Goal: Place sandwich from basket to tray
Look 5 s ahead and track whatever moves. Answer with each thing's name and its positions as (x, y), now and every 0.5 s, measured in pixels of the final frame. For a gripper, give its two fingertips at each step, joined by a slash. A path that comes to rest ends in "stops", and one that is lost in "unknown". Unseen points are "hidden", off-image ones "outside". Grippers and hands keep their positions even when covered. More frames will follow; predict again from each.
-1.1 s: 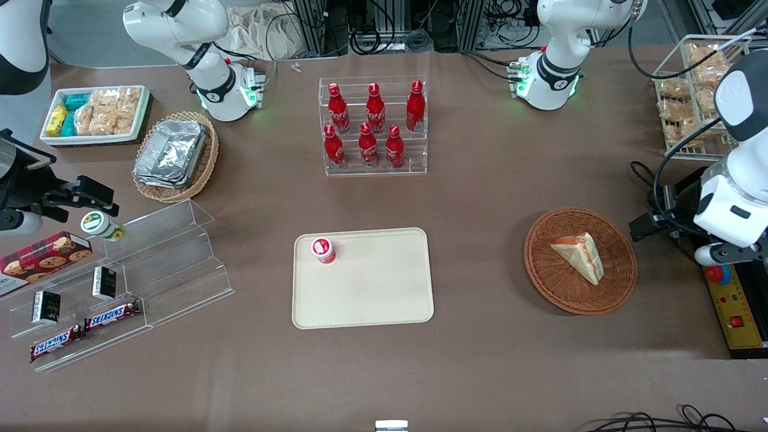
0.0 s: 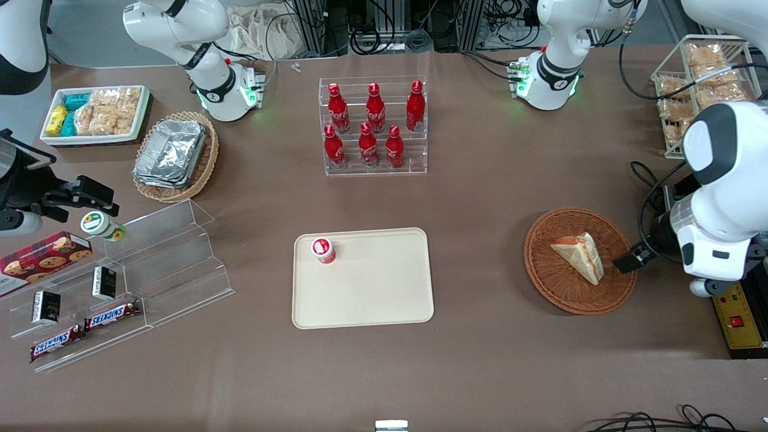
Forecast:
wrapped triangular sandwich: (581, 256) (581, 256) (581, 256) (581, 256) (581, 256) (581, 256) (583, 256) (598, 253) (598, 241) (496, 237) (423, 251)
gripper: (617, 267)/(647, 244) (597, 271)/(622, 248) (583, 262)/(606, 240) (581, 259)/(602, 238) (577, 257)/(597, 237) (572, 256)/(591, 238) (577, 253)/(583, 246) (595, 249)/(600, 245) (608, 232)/(615, 230) (481, 214)/(489, 214) (405, 245)/(411, 245)

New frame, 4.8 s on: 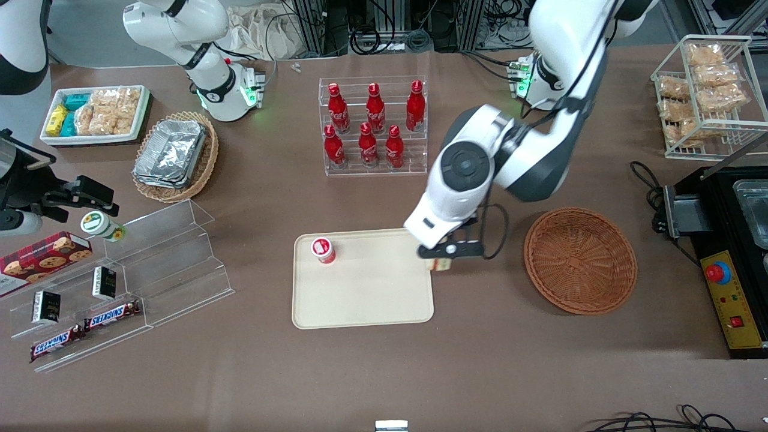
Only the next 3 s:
wrapped triangular sandwich: (440, 242) (401, 263) (404, 269) stops
gripper: (433, 231)/(440, 231) (401, 253)/(407, 253) (402, 260)/(408, 260) (402, 264)/(412, 264) (398, 266)/(431, 263) (494, 259)/(534, 248) (595, 218)/(638, 206)

